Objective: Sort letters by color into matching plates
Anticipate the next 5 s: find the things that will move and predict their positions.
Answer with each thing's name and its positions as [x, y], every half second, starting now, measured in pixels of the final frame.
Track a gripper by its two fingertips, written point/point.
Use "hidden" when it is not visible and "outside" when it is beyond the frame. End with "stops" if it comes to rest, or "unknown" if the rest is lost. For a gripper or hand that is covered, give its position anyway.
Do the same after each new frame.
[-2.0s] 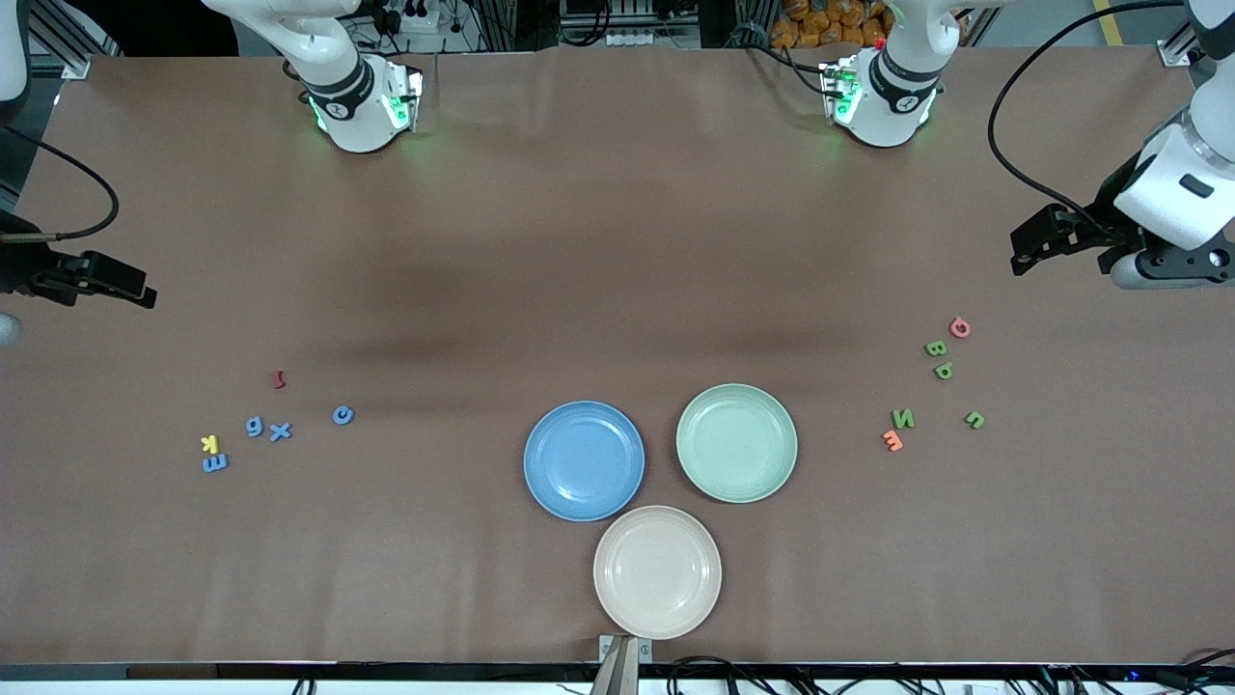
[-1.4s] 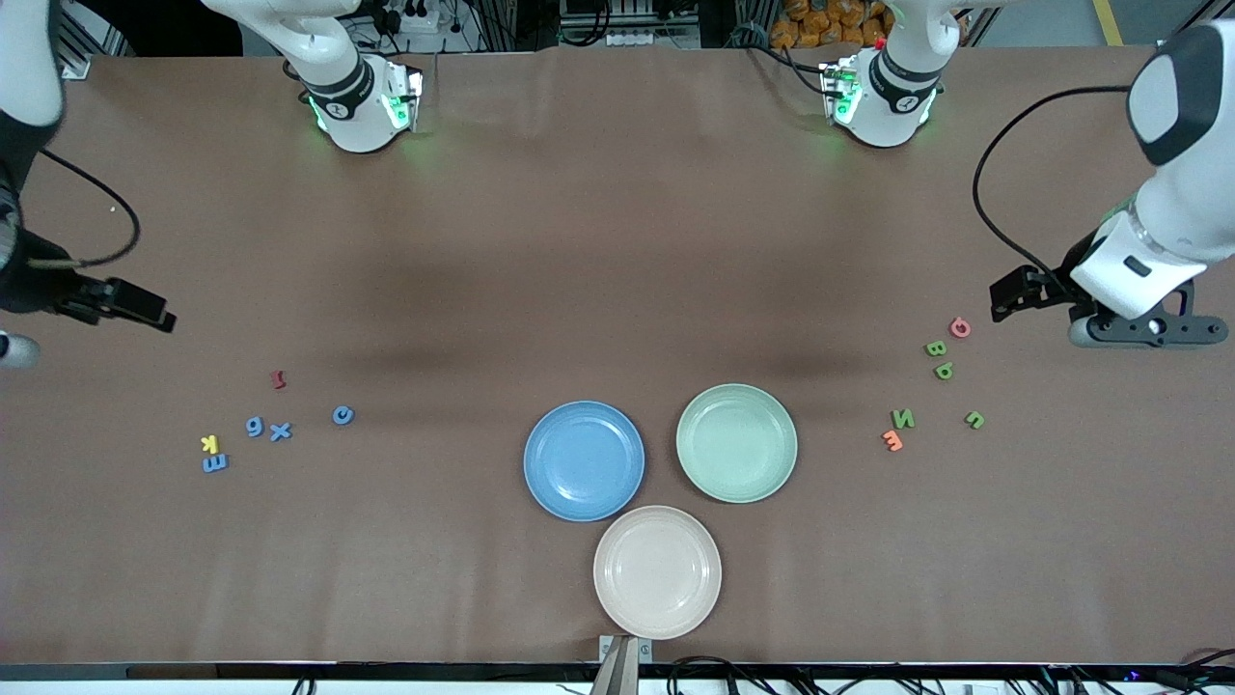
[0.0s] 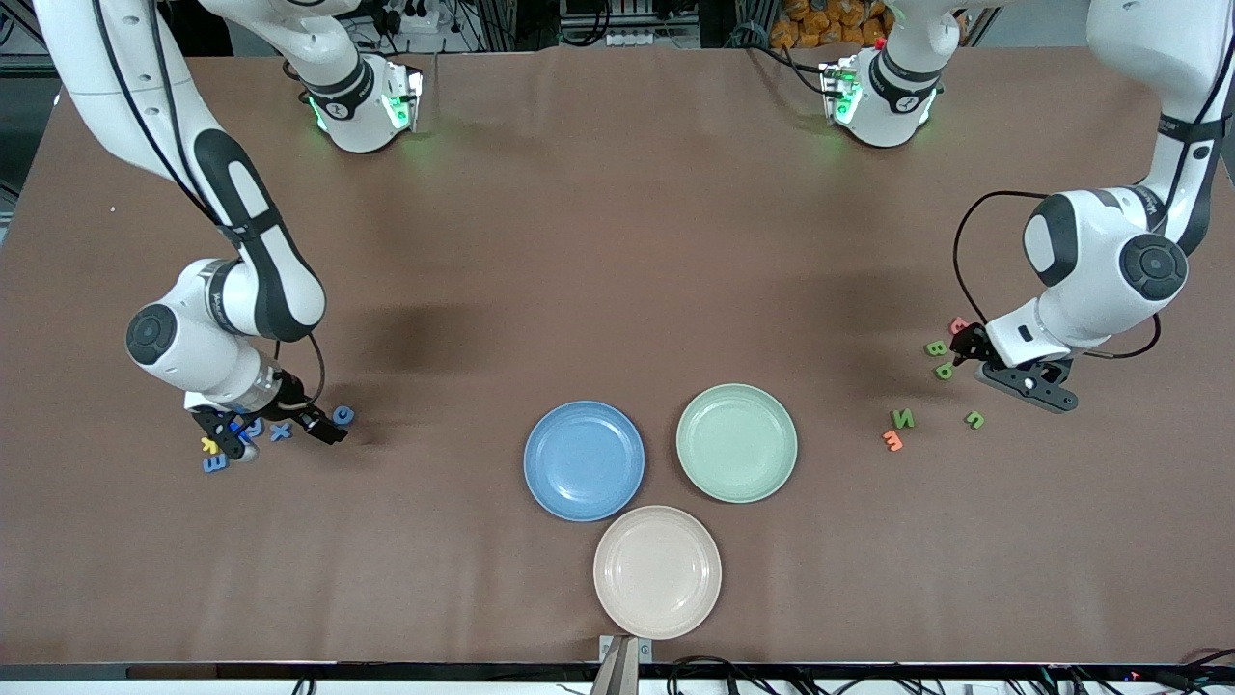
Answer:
robot's left gripper: [958, 363]/[1009, 385] [963, 377]/[1006, 399] [963, 395]/[999, 417] [965, 407]/[998, 428] [959, 411]/[987, 430] [966, 418]/[978, 427] [963, 423]/[975, 431] [899, 424]/[913, 430] [829, 416]/[844, 420] [773, 402]/[788, 405] [756, 404]/[771, 407]
robot's right gripper: [311, 406]/[341, 435] [315, 404]/[346, 433] [320, 409]/[349, 434] [328, 414]/[349, 432] [331, 415]/[350, 430] [333, 413]/[352, 428] [338, 414]/[353, 425] [338, 414]/[352, 424] [336, 416]/[352, 423] [332, 427]/[349, 432] [346, 445]/[363, 451]

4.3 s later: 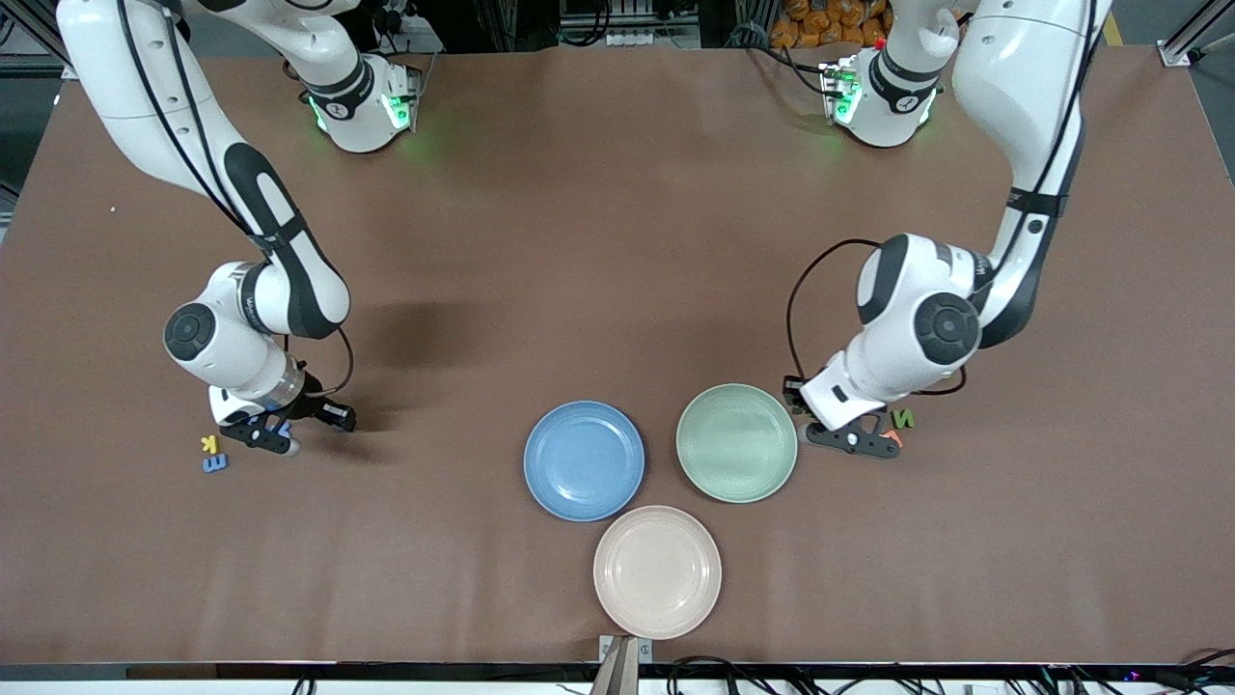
robot's left gripper: [796, 408]/[811, 412] [763, 401]/[778, 404] [751, 408]/[765, 410] [750, 413]/[794, 420] [838, 410]/[893, 419] [896, 408]/[947, 409] [904, 416]/[949, 410] [892, 415]/[934, 409] [891, 414]/[931, 409] stops
robot's right gripper: [334, 421]/[350, 426] [332, 435]/[350, 440] [379, 451]/[396, 457] [471, 448]/[489, 454] [547, 450]/[565, 455] [579, 441]/[597, 445] [562, 441]/[601, 448] [526, 460]/[574, 466] [413, 476]/[463, 477] [297, 456]/[349, 455] [224, 447]/[275, 453]

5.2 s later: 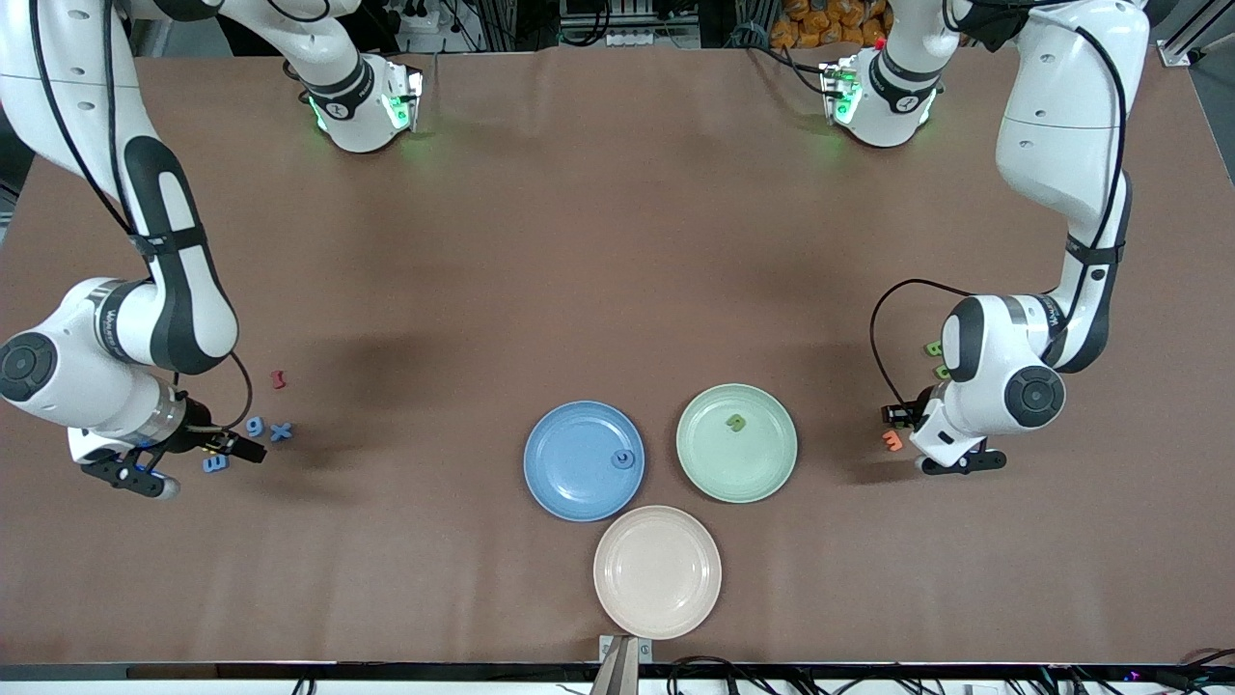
green letter N: [903, 417] hidden hidden hidden hidden [755, 430] stops
robot's left gripper: [890, 416]/[919, 413] [895, 417]/[912, 415] [858, 422]/[875, 421] [809, 424]/[827, 425] [759, 413]/[777, 415] [753, 419]/[789, 422] [805, 419]/[858, 416] [864, 401]/[919, 405] [890, 389]/[941, 410] [913, 376]/[959, 403] [911, 370]/[954, 396]
robot's right gripper: [214, 440]/[261, 455] [235, 426]/[256, 469] [242, 422]/[246, 472] [243, 412]/[238, 464] [259, 411]/[249, 460] [271, 405]/[261, 453] [281, 407]/[272, 453] [283, 423]/[279, 446] [282, 428]/[280, 444] [281, 426]/[286, 441] [300, 434]/[308, 445]

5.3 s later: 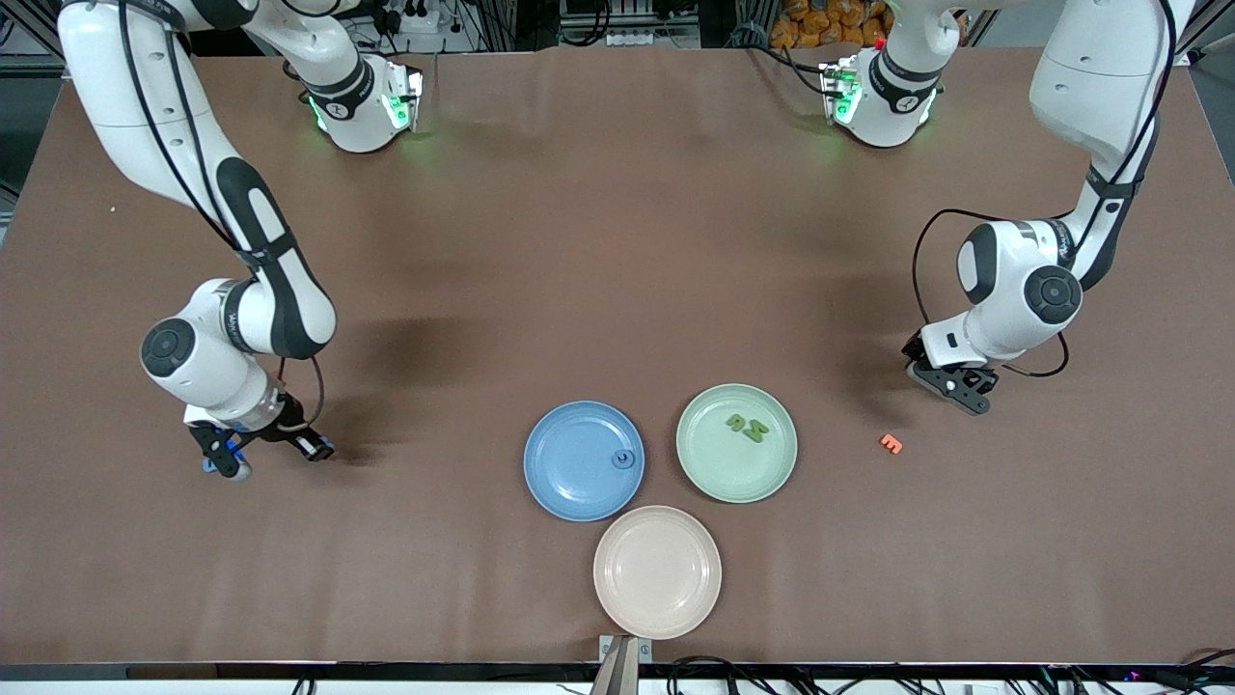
robot's left gripper: [909, 366]/[947, 389] [918, 364]/[956, 386] [924, 362]/[958, 382] [925, 363]/[954, 379] [930, 364]/[952, 377] [935, 368]/[949, 376] [938, 379]/[953, 388] [865, 386]/[883, 391] [811, 406]/[828, 409] [772, 425]/[789, 427] [743, 437]/[765, 439]
robot's right gripper: [318, 443]/[327, 453] [391, 460]/[404, 469] [491, 449]/[505, 456] [572, 432]/[588, 436] [582, 431]/[597, 435] [570, 431]/[603, 440] [521, 451]/[569, 458] [383, 471]/[435, 467] [280, 453]/[333, 438] [237, 438]/[288, 420] [211, 436]/[262, 420]

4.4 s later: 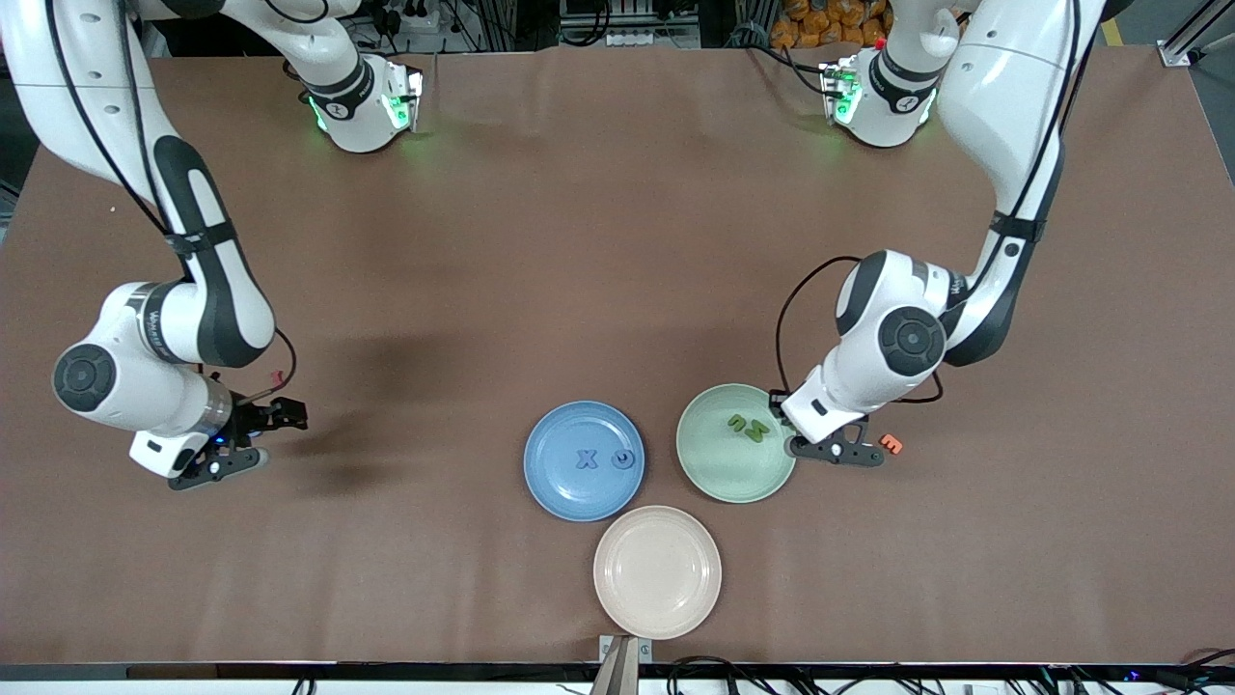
blue lowercase letter g: hidden hidden [255, 427] [255, 427] [255, 427] [255, 427] hidden hidden hidden hidden [569, 450]
robot's left gripper: [784, 419]/[801, 422] [750, 436]/[767, 437] [739, 435]/[787, 437] [806, 391]/[861, 394] [855, 360]/[905, 368] [891, 339]/[938, 359] [906, 333]/[948, 363] [905, 326]/[944, 358] [921, 328]/[957, 363] [925, 330]/[958, 365] [926, 338]/[953, 366]
robot's right gripper: [250, 441]/[302, 424] [214, 438]/[266, 421] [214, 432]/[265, 416] [222, 434]/[272, 419] [233, 433]/[276, 420] [249, 430]/[264, 426] [249, 434]/[263, 430] [307, 444]/[320, 444] [391, 449]/[404, 452] [496, 454]/[509, 458] [555, 450]/[569, 452]

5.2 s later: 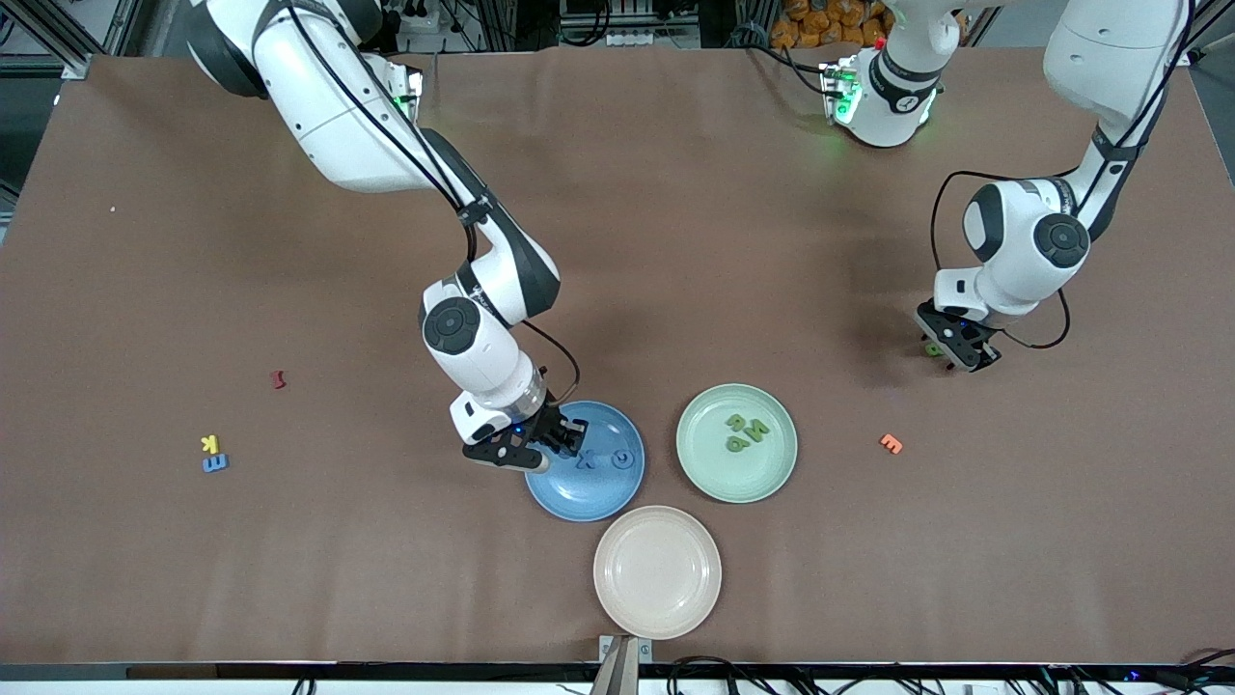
green letter B: [936, 347] [937, 351] [935, 359] [881, 372] [827, 382] hidden hidden hidden hidden [753, 452] [753, 452]
robot's left gripper: [926, 339]/[951, 366] [930, 347]/[946, 363] [932, 354]/[943, 364] [872, 373]/[885, 382] [821, 381]/[835, 388] [791, 397]/[807, 404] [768, 422]/[784, 428] [755, 437]/[771, 441] [746, 442]/[765, 448] [739, 445]/[792, 460] [782, 423]/[841, 438]
robot's right gripper: [559, 449]/[575, 451] [529, 455]/[579, 458] [413, 481]/[465, 473] [313, 488]/[365, 473] [224, 469]/[277, 454] [172, 452]/[224, 438] [166, 456]/[218, 444] [173, 462]/[225, 450] [181, 467]/[232, 456] [186, 472]/[235, 462] [197, 474]/[232, 466]

